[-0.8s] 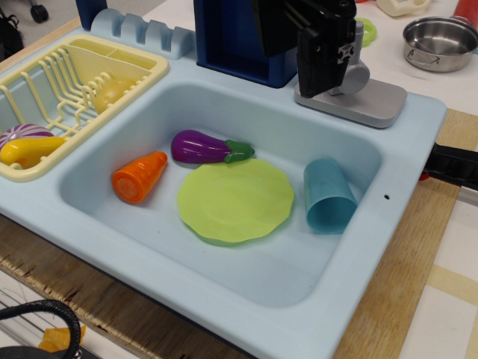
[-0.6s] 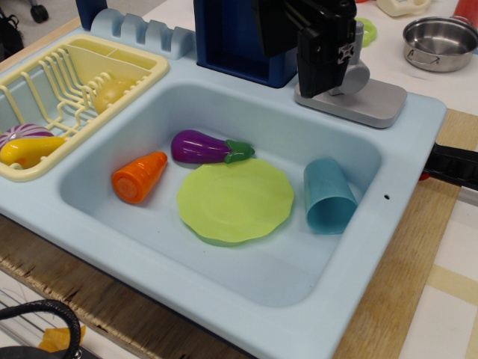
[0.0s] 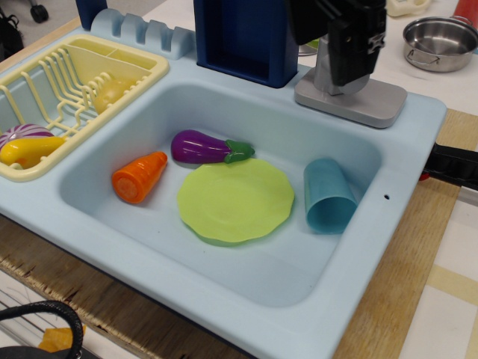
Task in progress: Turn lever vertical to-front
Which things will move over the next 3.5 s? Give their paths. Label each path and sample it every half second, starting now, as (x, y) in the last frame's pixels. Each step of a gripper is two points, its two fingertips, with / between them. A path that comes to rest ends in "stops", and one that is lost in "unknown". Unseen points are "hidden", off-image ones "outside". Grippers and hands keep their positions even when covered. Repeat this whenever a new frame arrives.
grey faucet lever: (354, 58) (354, 58) (354, 58) (354, 58) (351, 61) (347, 64) (341, 75) (336, 83)
black robot gripper: (341, 82)/(301, 43) (378, 65)/(339, 28) (366, 57)/(339, 31) (355, 49)/(338, 33) (347, 53)/(333, 41) (339, 61)/(327, 50) (314, 91)/(302, 81) (299, 111)/(288, 101)

